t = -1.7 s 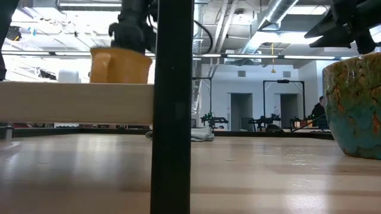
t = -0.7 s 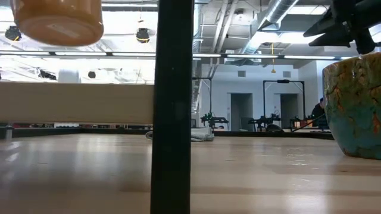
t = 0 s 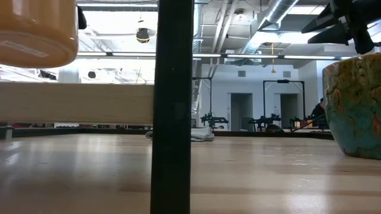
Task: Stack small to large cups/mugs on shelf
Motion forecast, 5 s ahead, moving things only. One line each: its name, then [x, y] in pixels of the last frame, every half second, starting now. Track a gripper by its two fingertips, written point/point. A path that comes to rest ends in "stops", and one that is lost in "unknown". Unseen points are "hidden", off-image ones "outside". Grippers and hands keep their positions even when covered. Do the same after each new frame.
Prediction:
orange speckled mug: [35, 25] [27, 30] [19, 35] [14, 39] [11, 41] [10, 43] [12, 43] stops
robot's left gripper: [55, 44]/[55, 44] [21, 55]/[21, 55] [14, 59]/[13, 58] [10, 68]/[10, 67] outside outside [15, 77]/[8, 70] [21, 78]/[15, 71] [20, 77]/[12, 70] [24, 79]/[14, 71] [26, 79]/[14, 71]
robot's right gripper: [302, 32]/[308, 42] [301, 32]/[308, 42] [301, 31]/[307, 41] [301, 31]/[307, 41] [301, 30]/[307, 40] [297, 28]/[304, 38] [297, 30]/[303, 39] [297, 30]/[303, 39] [296, 30]/[303, 39] stops

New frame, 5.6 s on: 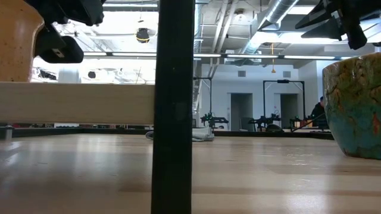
robot's left gripper: [22, 77]/[9, 69] [32, 81]/outside [42, 43]/[9, 14] outside [118, 6]/outside [117, 7]/outside stops
robot's right gripper: [295, 28]/[302, 38] [295, 28]/[302, 37] [295, 26]/[301, 36] [294, 22]/[300, 32] outside/[293, 7] [324, 4]/[328, 21] [351, 12]/[361, 28] [356, 41]/[353, 54] [350, 77]/[338, 82] [326, 69]/[312, 74] [325, 63]/[308, 69]

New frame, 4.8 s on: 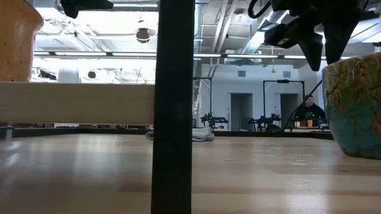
teal and olive glazed mug: [361, 105] [361, 105] [361, 105] [355, 104] [331, 92] [267, 40] hidden hidden [119, 1] [115, 2] [107, 5]
robot's left gripper: [118, 9]/outside [117, 11]/outside [117, 13]/outside [117, 17]/[117, 2] [117, 18]/[118, 4] [117, 18]/[118, 5] [116, 20]/[118, 8] [113, 27]/[112, 19] [109, 34]/[106, 27] [108, 36]/[104, 29] [106, 40]/[103, 33]
robot's right gripper: [328, 66]/[312, 71] [325, 67]/[307, 72] [332, 89]/[315, 93] [327, 107]/[322, 108] [315, 107]/[311, 108] [255, 54]/[254, 55] outside/[216, 1] outside outside outside outside/[161, 2]

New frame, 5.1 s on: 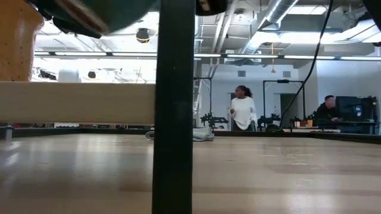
orange speckled mug: [13, 43] [16, 42] [16, 42] [17, 42] [18, 41] stops
teal and olive glazed mug: [106, 6] [113, 13] [113, 14] [117, 20] [122, 26] [126, 27] stops
wooden shelf with black metal frame: [98, 104] [107, 103] [107, 103] [118, 103] [128, 102] [133, 102] [136, 102] stops
robot's right gripper: outside/[160, 5] [155, 11]/[159, 17] [154, 16]/[158, 21] [142, 24]/[146, 29] [151, 35]/[155, 39] [158, 37]/[162, 42] [161, 38]/[165, 43] [160, 37]/[165, 44] [161, 35]/[166, 41] [160, 36]/[165, 43] [157, 35]/[163, 41]

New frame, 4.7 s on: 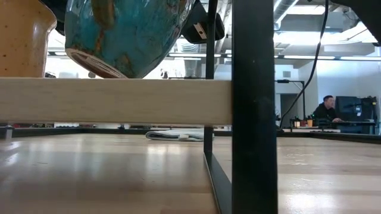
teal and olive glazed mug: [128, 27] [125, 26] [125, 26] [125, 28] [125, 30] [125, 32] [124, 32] [123, 33] [120, 33] [117, 33] [115, 33]
robot's right gripper: [160, 36]/[165, 42] [157, 35]/[163, 41] [157, 35]/[162, 41] [154, 33]/[162, 43] [154, 33]/[163, 44] [154, 33]/[163, 44] [154, 31]/[163, 42] [150, 24]/[166, 45] [150, 20]/[167, 43] [151, 15]/[167, 39] [155, 9]/[168, 29]

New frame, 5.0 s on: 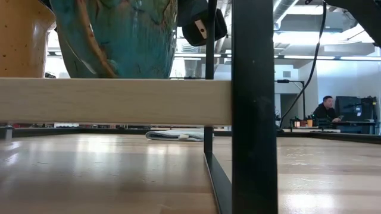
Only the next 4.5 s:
robot's right gripper: [154, 9]/[168, 30] [157, 1]/[172, 22] outside/[172, 22] outside/[172, 22] [155, 0]/[172, 25] outside/[173, 28] outside/[173, 30] [156, 12]/[177, 39] [151, 17]/[172, 43] [141, 10]/[162, 39]

